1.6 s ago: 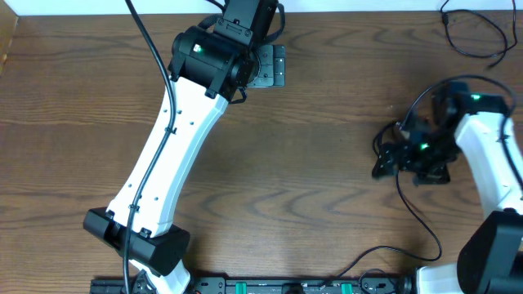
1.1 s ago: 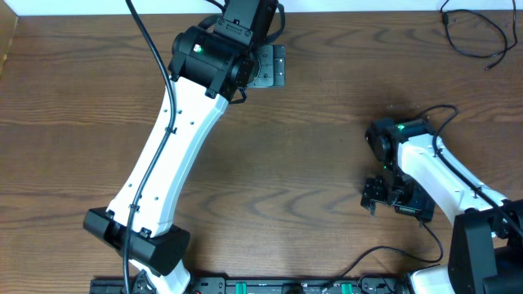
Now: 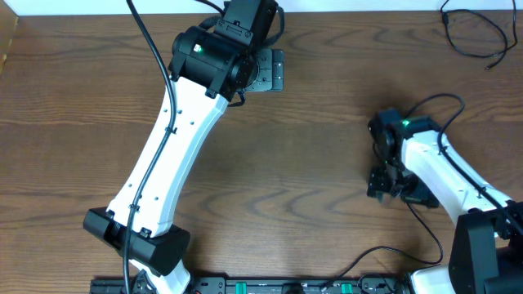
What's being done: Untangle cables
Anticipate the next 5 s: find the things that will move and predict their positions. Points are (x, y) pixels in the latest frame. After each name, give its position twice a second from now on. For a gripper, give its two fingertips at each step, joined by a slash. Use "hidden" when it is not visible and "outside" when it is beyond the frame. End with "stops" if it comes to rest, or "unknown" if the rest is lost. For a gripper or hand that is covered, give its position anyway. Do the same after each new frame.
coiled black cable: (397, 186) (414, 154) (431, 121) (441, 104) (440, 107) (440, 110) (442, 108) (436, 115) stops
robot's right gripper: (383, 199)/(426, 207) (390, 181)/(390, 181) (465, 56)/(465, 56) (456, 91)/(464, 92) (440, 79)/(473, 91) (457, 81)/(457, 81) (472, 85)/(472, 85) (459, 92)/(459, 92) outside outside outside

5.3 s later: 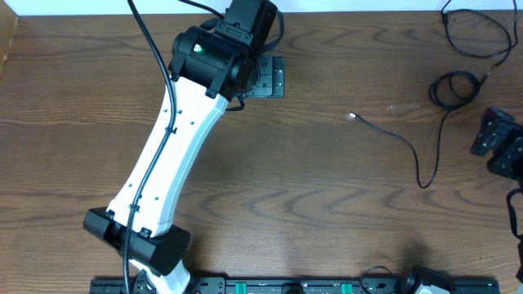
robot's left gripper: (226, 80)/(272, 81) (226, 80)/(272, 81) (226, 80)/(272, 81) (226, 80)/(272, 81) (226, 80)/(272, 81) (226, 80)/(272, 81) (226, 80)/(272, 81) (226, 80)/(272, 81) (222, 78)/(268, 79) (209, 44)/(258, 41) (156, 65)/(210, 56)
robot's right gripper: (489, 112)/outside (445, 145)/(501, 153) (421, 160)/(473, 159) (427, 154)/(475, 156) (412, 156)/(453, 161) (407, 161)/(450, 166) stops

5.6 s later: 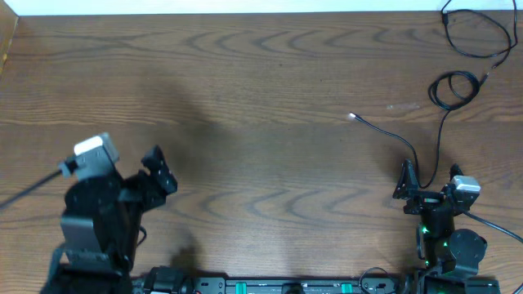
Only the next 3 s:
robot's left gripper: (111, 166)/(158, 147) (117, 196)/(154, 175) (129, 187)/(162, 168) (129, 179)/(160, 161) stops

